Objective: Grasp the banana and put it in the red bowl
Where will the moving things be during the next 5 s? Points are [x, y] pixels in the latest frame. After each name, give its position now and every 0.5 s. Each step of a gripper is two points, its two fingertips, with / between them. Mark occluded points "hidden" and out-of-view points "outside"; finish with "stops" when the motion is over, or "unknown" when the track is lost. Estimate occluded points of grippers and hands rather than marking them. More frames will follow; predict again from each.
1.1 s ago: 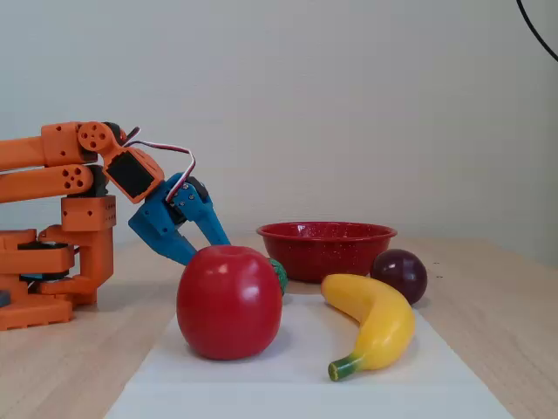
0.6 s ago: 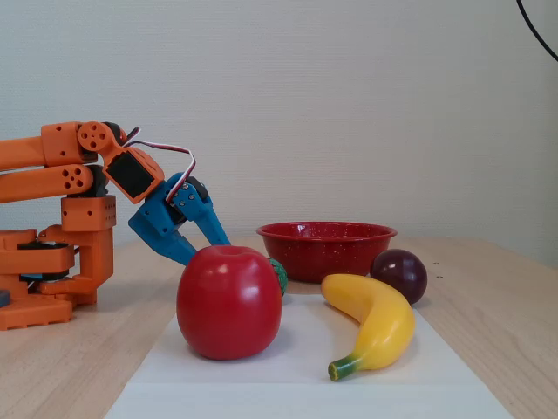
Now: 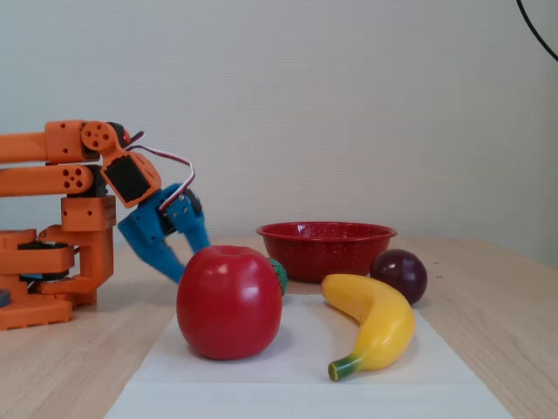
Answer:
yellow banana: [374, 322] [374, 322] [374, 322] [374, 322] [374, 322] [374, 322] [374, 322] [374, 322] [367, 323] [360, 324] [353, 272]
blue two-finger gripper: [200, 298]/[208, 293] [203, 231]/[210, 226] [233, 207]/[240, 203] [280, 210]/[288, 207] [305, 237]/[386, 228] [318, 280]/[442, 237] [319, 316]/[443, 280] [324, 325]/[430, 304] [333, 329]/[406, 323] [342, 328]/[400, 326] [338, 278]/[395, 278]

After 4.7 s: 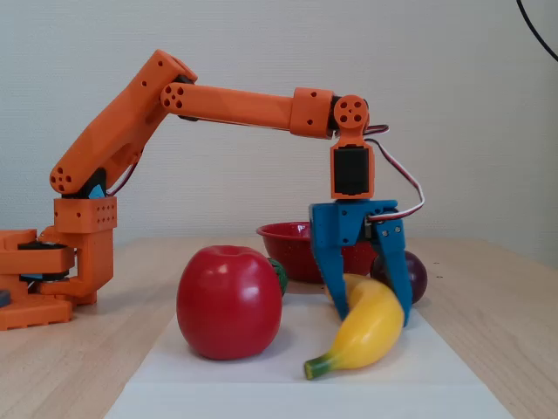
yellow banana: [364, 324] [346, 237] [328, 148] [302, 130] [305, 180] [319, 218] [324, 224] [319, 222] stops
blue two-finger gripper: [348, 327]/[405, 326] [331, 246]/[388, 245] [314, 163]/[368, 159] [294, 149]/[330, 132] [296, 197]/[330, 178] [301, 227]/[339, 204] [308, 213]/[329, 203] [303, 151]/[312, 146] [277, 134]/[282, 128] [259, 176]/[262, 168] [263, 230]/[266, 222]

